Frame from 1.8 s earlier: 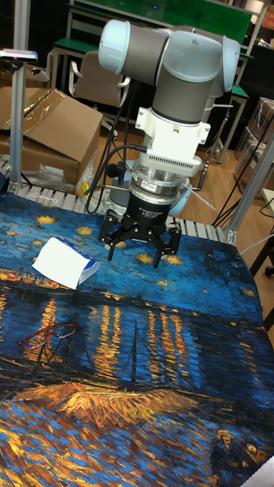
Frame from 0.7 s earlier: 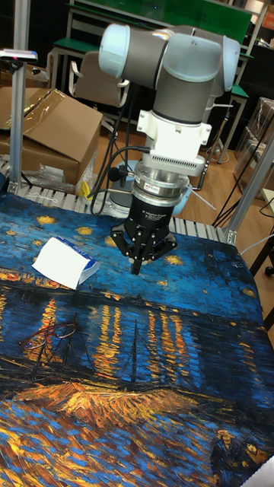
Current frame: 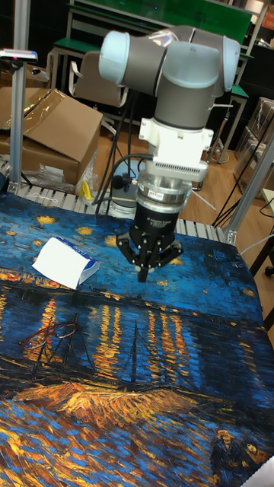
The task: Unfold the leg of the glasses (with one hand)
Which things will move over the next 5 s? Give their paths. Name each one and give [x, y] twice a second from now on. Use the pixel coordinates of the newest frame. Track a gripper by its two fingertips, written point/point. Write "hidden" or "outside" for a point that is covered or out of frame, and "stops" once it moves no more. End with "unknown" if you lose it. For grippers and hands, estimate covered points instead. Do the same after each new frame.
black two-finger gripper: [140, 281]/[144, 282] [136, 290]/[140, 291] [134, 293]/[138, 293] [135, 294]/[139, 294] [134, 293]/[138, 294] [130, 291]/[134, 292] [123, 283]/[127, 284] [115, 287]/[119, 287] [102, 298]/[106, 299] [89, 308]/[93, 309] [75, 319]/[79, 319]

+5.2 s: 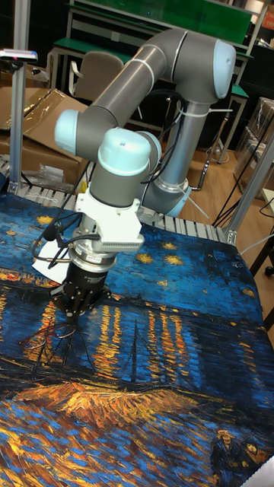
black two-finger gripper: [70, 323]/[73, 323] [77, 322]/[81, 322] [81, 321]/[85, 321] [79, 321]/[82, 321] [69, 323]/[73, 323] [67, 325]/[70, 324] [64, 326]/[67, 325] [62, 327]/[65, 326] [60, 326]/[63, 326] [57, 327]/[60, 327] [44, 334]/[47, 333]

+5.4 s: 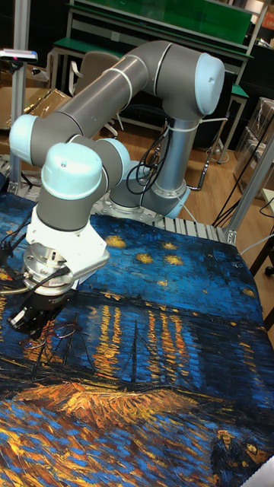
brown-framed glasses: [49, 336] [49, 336] [49, 336] [49, 336] [49, 336] [49, 336] [50, 336] [49, 335] [47, 337] [43, 341] [41, 344]
black two-finger gripper: [34, 339]/[36, 337] [31, 338]/[33, 336] [31, 342]/[36, 334] [30, 346]/[38, 331] [29, 350]/[41, 329] [28, 352]/[40, 332] [29, 349]/[37, 335] [30, 343]/[34, 337] [30, 337]/[32, 334] [30, 333]/[32, 330] [30, 330]/[32, 327]

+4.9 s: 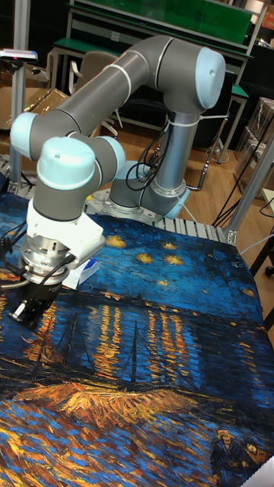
brown-framed glasses: [41, 344] [35, 339] [31, 336] [35, 339] [39, 341] [44, 346] [49, 342] [54, 325] [57, 310] [59, 296] [63, 296]
black two-finger gripper: [30, 330]/[32, 327] [26, 321]/[28, 319] [24, 315]/[27, 313] [31, 316]/[34, 315] [38, 317]/[41, 316] [43, 322]/[46, 322] [48, 316]/[51, 316] [53, 292]/[57, 292] [57, 277]/[61, 277] [61, 264]/[65, 264] [64, 264]/[68, 263]

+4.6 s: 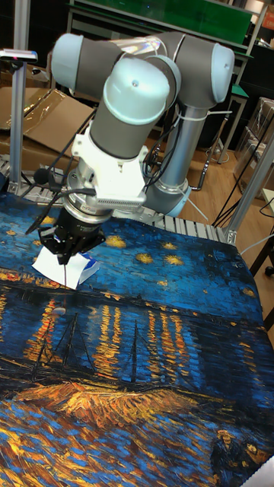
brown-framed glasses: [59, 296] [64, 295] [66, 299] [67, 304] [65, 324] [61, 350] stops
black two-finger gripper: [61, 264]/[65, 264] [65, 264]/[69, 263] [65, 268]/[69, 268] [65, 274]/[69, 273] [64, 283]/[72, 282] [62, 294]/[76, 293] [60, 303]/[77, 301] [58, 312]/[77, 309] [57, 313]/[76, 311] [58, 309]/[71, 308] [60, 314]/[67, 314]

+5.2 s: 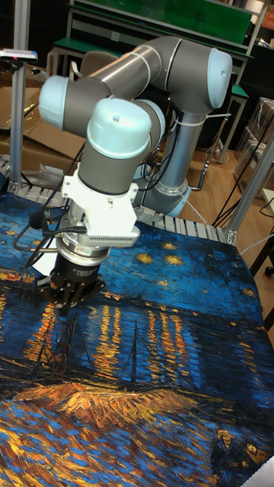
black two-finger gripper: [61, 316]/[65, 316] [49, 327]/[53, 327] [53, 329]/[57, 329] [61, 328]/[65, 328] [64, 329]/[70, 329] [58, 330]/[71, 330] [57, 334]/[70, 334] [56, 338]/[70, 339] [54, 340]/[70, 342] [53, 345]/[69, 345] [53, 350]/[69, 350]

